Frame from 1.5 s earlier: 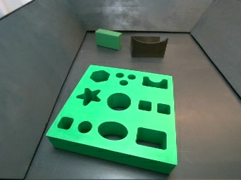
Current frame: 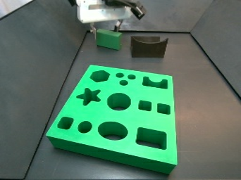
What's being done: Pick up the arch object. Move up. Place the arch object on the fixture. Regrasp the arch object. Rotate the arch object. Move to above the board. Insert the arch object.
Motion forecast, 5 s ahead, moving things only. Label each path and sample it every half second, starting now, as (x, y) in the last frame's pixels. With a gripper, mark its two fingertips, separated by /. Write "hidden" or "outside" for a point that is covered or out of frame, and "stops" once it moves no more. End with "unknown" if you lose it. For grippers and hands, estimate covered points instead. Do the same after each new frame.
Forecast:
green arch block: (109, 39) (108, 40) (108, 41) (108, 41) (108, 38) (109, 30) (109, 18) (109, 6) (108, 1) hidden hidden
gripper: (115, 36)/(97, 39) (114, 44)/(97, 48) (110, 45)/(102, 47) (110, 44)/(102, 46) (111, 44)/(103, 45) (111, 34)/(103, 36) (111, 24)/(103, 25) (111, 12)/(102, 13) outside outside outside

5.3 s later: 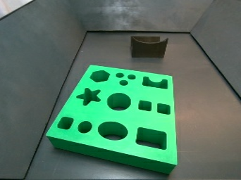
green arch block: hidden hidden hidden (148, 4) (149, 15) (149, 28) (149, 33) stops
gripper: outside outside/(133, 1) (151, 2)/(140, 2) (156, 6)/(145, 6) (153, 25)/(143, 25) (153, 42)/(143, 42) (157, 45)/(139, 45) (162, 33)/(140, 33) (165, 18)/(141, 18) (171, 3)/(144, 1) (173, 2)/outside

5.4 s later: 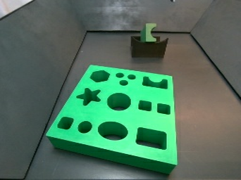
green arch block: (148, 33) (148, 33) (148, 33) (148, 33) (148, 33) (148, 33) (148, 33) (148, 33) (145, 29) (136, 16) (123, 3)
gripper: (172, 2)/outside outside outside outside (164, 6)/(139, 5) (160, 25)/(137, 25) (159, 38)/(137, 40) (159, 39)/(138, 40) (150, 34)/(140, 34) (139, 16)/(128, 17) outside

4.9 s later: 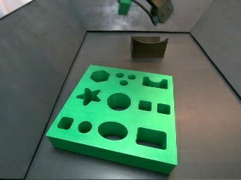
green arch block: (125, 4) (116, 2) (110, 1) (110, 2) (110, 3) (110, 14) (110, 25) (110, 37) (110, 41) stops
gripper: (128, 0)/(116, 1) outside outside outside outside (114, 0)/(102, 0) (114, 19)/(103, 18) (114, 33)/(104, 33) (115, 38)/(104, 38) (122, 33)/(98, 33) (121, 19)/(96, 19)

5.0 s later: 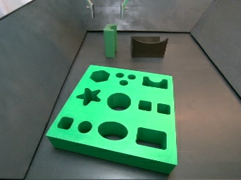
green arch block: (110, 41) (110, 41) (110, 41) (110, 41) (110, 41) (110, 41) (110, 39) (108, 30) (106, 22) (103, 13) (99, 3)
gripper: (121, 19)/(96, 19) (120, 20)/(97, 17) (118, 21)/(100, 16) (115, 22)/(103, 15) (111, 23)/(107, 15) (108, 25)/(108, 17) (108, 41)/(109, 31) (109, 42)/(109, 38) (104, 27)/(104, 23) (100, 10)/(101, 6) outside

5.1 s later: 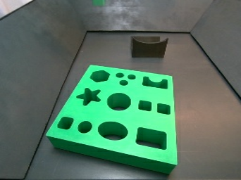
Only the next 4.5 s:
green arch block: (99, 1) hidden hidden hidden hidden hidden hidden (131, 12) (145, 39) (157, 58)
gripper: outside outside outside outside outside outside outside (145, 2)/(123, 1) (155, 46)/(136, 44) (167, 65)/(150, 63)

